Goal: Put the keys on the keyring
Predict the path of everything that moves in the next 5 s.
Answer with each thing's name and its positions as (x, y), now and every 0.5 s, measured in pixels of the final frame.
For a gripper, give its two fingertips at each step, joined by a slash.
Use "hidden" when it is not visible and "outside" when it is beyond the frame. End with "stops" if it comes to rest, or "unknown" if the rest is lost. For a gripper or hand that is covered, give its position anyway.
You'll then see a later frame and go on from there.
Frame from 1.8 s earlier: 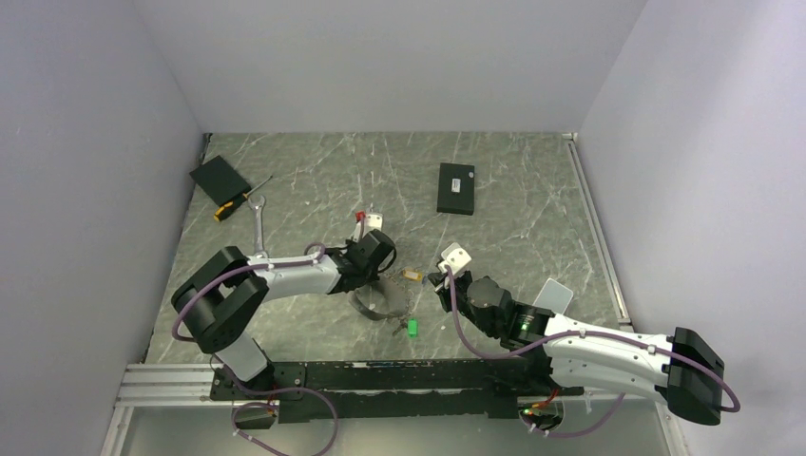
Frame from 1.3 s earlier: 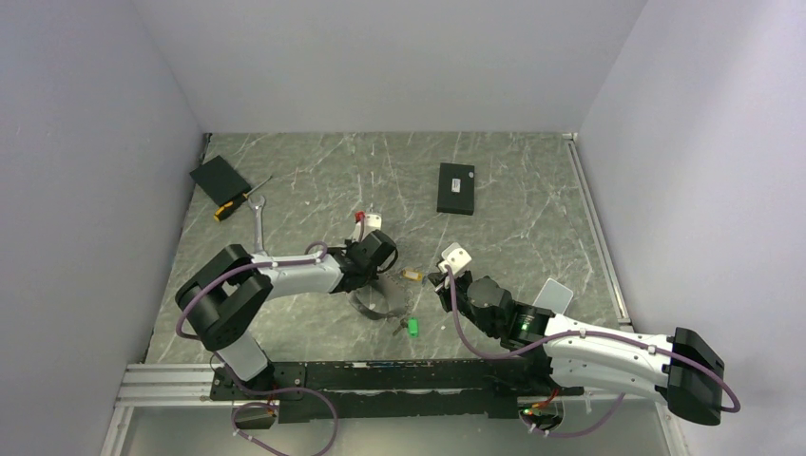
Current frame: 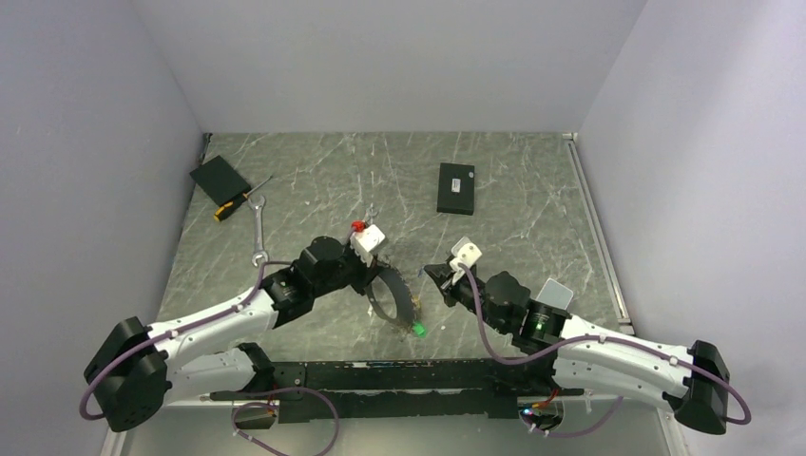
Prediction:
large metal keyring: (392, 295) (398, 284) stops
key with green tag: (418, 329) (409, 319) stops
key with yellow tag: (417, 302) (415, 300) (414, 312) (404, 313) (403, 315) (412, 323) (419, 322) (422, 319) stops
robot's left gripper: (385, 267)/(385, 267) (392, 267)/(392, 267) (394, 271)/(394, 271) (398, 270)/(398, 270) stops

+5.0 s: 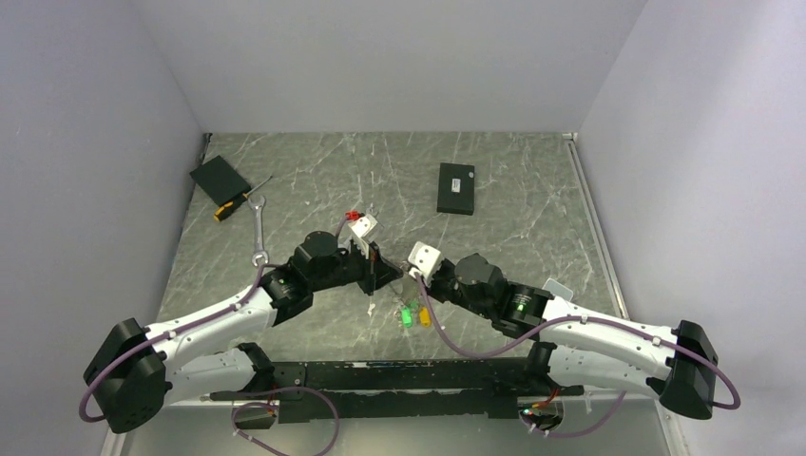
large metal keyring: (402, 282) (402, 282) (400, 283) (399, 282) (404, 284) (405, 288) (405, 295) (405, 303) stops
key with green tag: (405, 316) (405, 316) (404, 319) (402, 320) (402, 321) (404, 328) (406, 332) (407, 335) stops
key with yellow tag: (424, 315) (422, 317) (424, 318) (419, 318) (416, 319) (412, 323) (407, 329) (405, 335) (417, 330) stops
robot's right gripper: (413, 269)/(414, 269) (412, 271)/(413, 270) (411, 274)/(411, 274) (410, 285)/(413, 279) (412, 282)/(418, 270) (414, 276)/(417, 266) (408, 286)/(408, 279) stops

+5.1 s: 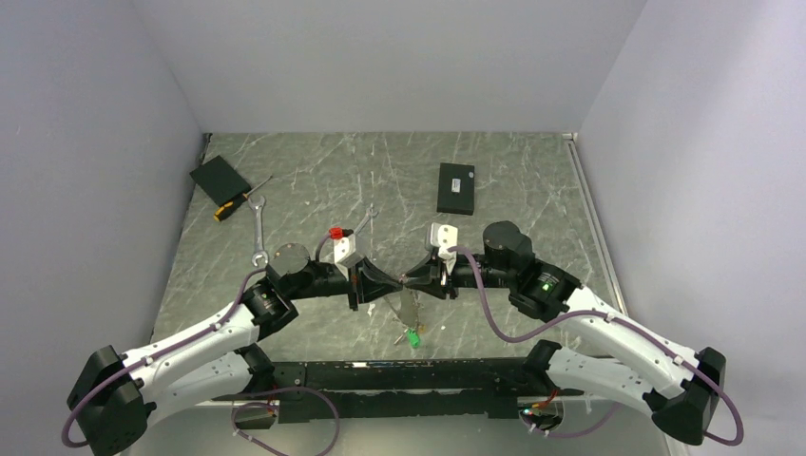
key with yellow tag: (421, 330) (421, 332) (421, 333) (419, 333) (422, 331) (422, 335) (410, 344) (400, 347) (413, 341) stops
robot's right gripper: (405, 283)/(407, 274) (402, 283)/(403, 277) (403, 292)/(405, 275) (407, 292)/(408, 275) (405, 289)/(406, 278) (403, 294)/(403, 284) (400, 297)/(400, 293) (408, 302)/(408, 286) (411, 302)/(412, 287) (413, 299)/(414, 285) (408, 296)/(409, 285)

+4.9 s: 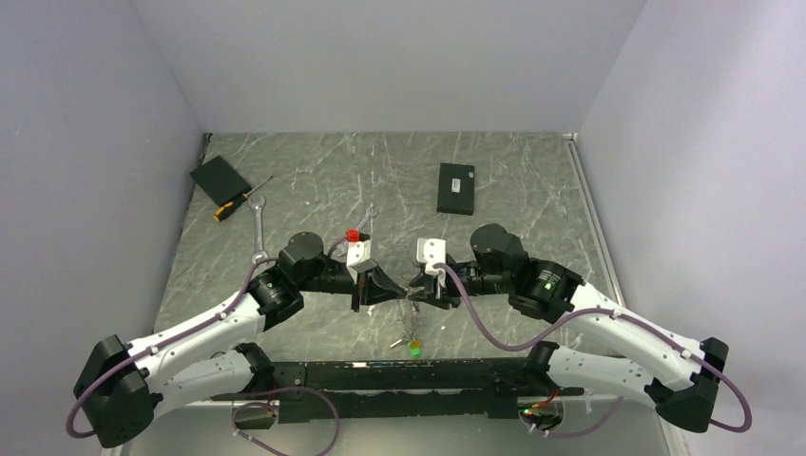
large metal keyring: (409, 314) (411, 314) (413, 300) (415, 287) (417, 274) (424, 271) (434, 267) (425, 268) (418, 263) (416, 256) (414, 254)
key with green tag: (414, 350) (414, 351) (417, 336) (419, 320) (422, 304) (425, 296) (434, 302) (419, 296) (404, 297) (395, 283) hidden
key with yellow tag: (414, 344) (413, 344) (412, 331) (411, 318) (409, 305) (416, 298) hidden hidden (398, 287) (395, 283) (389, 278)
robot's left gripper: (406, 295)/(406, 295) (406, 296)/(406, 296) (405, 296)/(405, 296) (406, 276)/(408, 301) (408, 262)/(416, 288) (417, 255)/(428, 275) (432, 252)/(447, 280) (425, 229)/(445, 260) (419, 220)/(435, 246) (428, 231)/(436, 247) (432, 241)/(434, 247)
robot's right gripper: (408, 297)/(409, 285) (408, 295)/(408, 287) (408, 292)/(408, 291) (415, 285)/(415, 284) (426, 252)/(426, 251) (439, 241)/(439, 241) (444, 238)/(445, 238) (438, 241)/(438, 241) stops

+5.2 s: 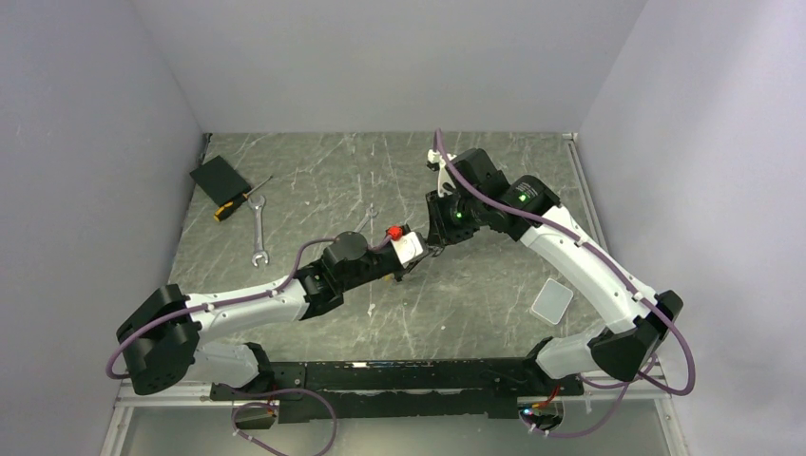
key with green tag: hidden (385, 275) (393, 280) (395, 274) (394, 276) (394, 277) (394, 278) (398, 285) (403, 281) (404, 275) (412, 292)
key with yellow tag: (387, 277) (383, 273) (394, 272) (398, 271) (389, 274) (391, 276) (392, 278) (394, 280) (394, 279) (397, 275) (405, 288)
robot's left gripper: (431, 242)/(434, 248) (426, 239)/(428, 244) (422, 232)/(425, 236) (422, 228)/(425, 231) (420, 229)/(423, 232) (421, 231)/(424, 234) (422, 230)/(424, 234) (424, 232)/(425, 235) (420, 233)/(425, 243) (417, 234)/(423, 249) (422, 230)/(431, 251)
robot's right gripper: (429, 241)/(436, 239) (438, 232)/(452, 225) (416, 239)/(427, 232) (411, 238)/(422, 231) (412, 236)/(425, 227) (415, 232)/(429, 223) (419, 230)/(425, 226) (422, 228)/(424, 226) (422, 231)/(423, 231) (423, 238)/(423, 238) (427, 233)/(428, 233)

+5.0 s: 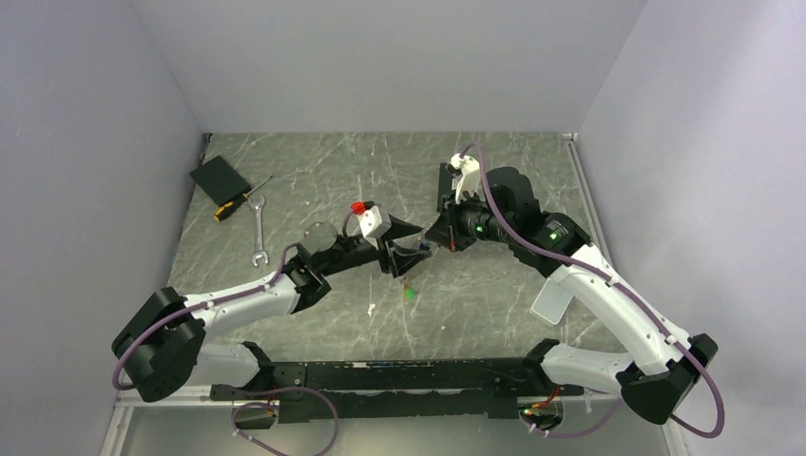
large metal keyring: (414, 258) (417, 256) (415, 253) (410, 251) (407, 252) (406, 259) (405, 277) (404, 292) (408, 286) (411, 276) (413, 271)
key with green tag: (412, 292) (418, 289) hidden hidden hidden hidden hidden (399, 304) (412, 309) (403, 300) (395, 299)
key with yellow tag: (405, 288) (405, 283) hidden hidden hidden hidden hidden (399, 312) (397, 309) (403, 304) (394, 302)
key with black tag: hidden hidden hidden hidden (435, 264) (433, 271) (442, 304) (439, 286) (439, 270) (443, 265) (437, 260)
robot's left gripper: (422, 230)/(431, 252) (431, 239)/(431, 239) (427, 244)/(428, 244) (421, 250)/(421, 251) (417, 254)/(418, 254) (415, 257)/(415, 258) (401, 245)/(402, 257) (392, 238)/(402, 278) (397, 243)/(410, 281) (418, 245)/(431, 282) (428, 255)/(433, 266)
robot's right gripper: (427, 234)/(427, 234) (430, 230)/(430, 230) (429, 238)/(430, 238) (425, 249)/(425, 249) (424, 256)/(424, 256) (424, 261)/(424, 261) (426, 284)/(427, 283) (430, 278)/(430, 278) (429, 263)/(429, 263) (426, 257)/(426, 257) (425, 252)/(426, 252)

